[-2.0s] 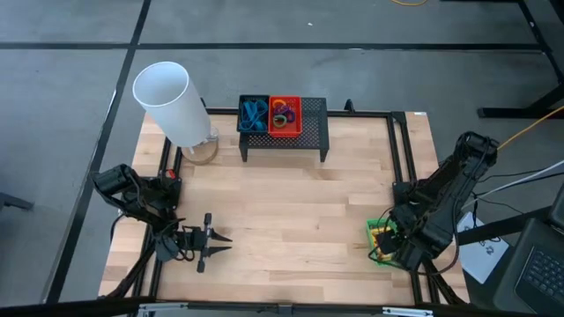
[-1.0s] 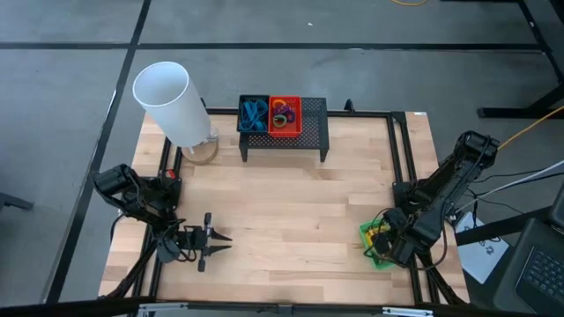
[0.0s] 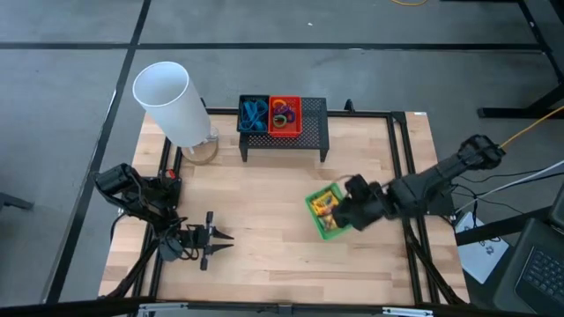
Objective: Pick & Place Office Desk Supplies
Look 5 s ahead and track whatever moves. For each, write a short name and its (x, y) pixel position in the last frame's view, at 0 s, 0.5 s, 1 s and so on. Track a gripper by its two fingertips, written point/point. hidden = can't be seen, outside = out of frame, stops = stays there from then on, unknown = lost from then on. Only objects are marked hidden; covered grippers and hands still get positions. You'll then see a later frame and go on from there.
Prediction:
green plastic basket: (329, 211) (327, 174) (326, 141) (326, 126) (320, 114) stops
robot's right gripper: (340, 204)/(341, 204) (331, 164)/(331, 164) (341, 139)/(341, 139) (337, 127)/(337, 127) (332, 113)/(333, 113) (332, 116)/(332, 116) (332, 116)/(333, 116) (329, 113)/(329, 113) (331, 114)/(332, 114) stops

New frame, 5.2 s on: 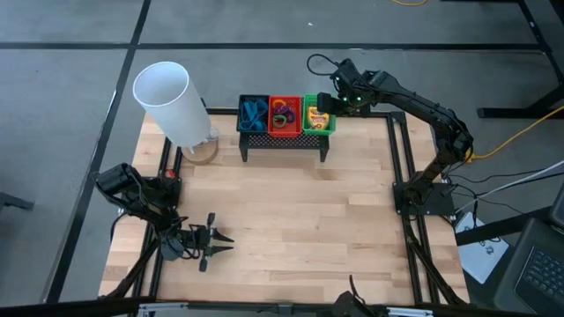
robot's left gripper: (234, 242)/(233, 247) (234, 242)/(233, 247) (234, 242)/(233, 247) (235, 243)/(235, 249) (228, 253)/(226, 259) (208, 241)/(205, 247) (196, 234)/(193, 240) (202, 225)/(199, 231) (199, 223)/(195, 230) (206, 221)/(202, 227) (211, 224)/(207, 230)
robot's right gripper: (327, 113)/(334, 114) (327, 112)/(334, 112) (325, 110)/(332, 111) (338, 111)/(346, 111) (352, 107)/(359, 105) (359, 170)/(358, 160) (388, 251)/(377, 240) (388, 248)/(379, 238) (405, 230)/(397, 221) (401, 230)/(393, 222) (384, 240)/(377, 232)

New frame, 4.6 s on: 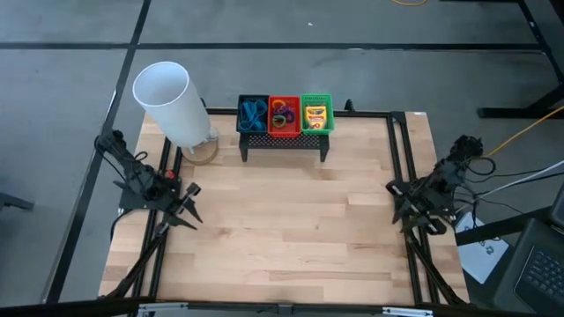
robot's left gripper: (205, 225)/(201, 231) (213, 223)/(209, 229) (220, 217)/(216, 223) stops
robot's right gripper: (401, 232)/(394, 224) (384, 240)/(377, 232) (379, 241)/(372, 233) stops

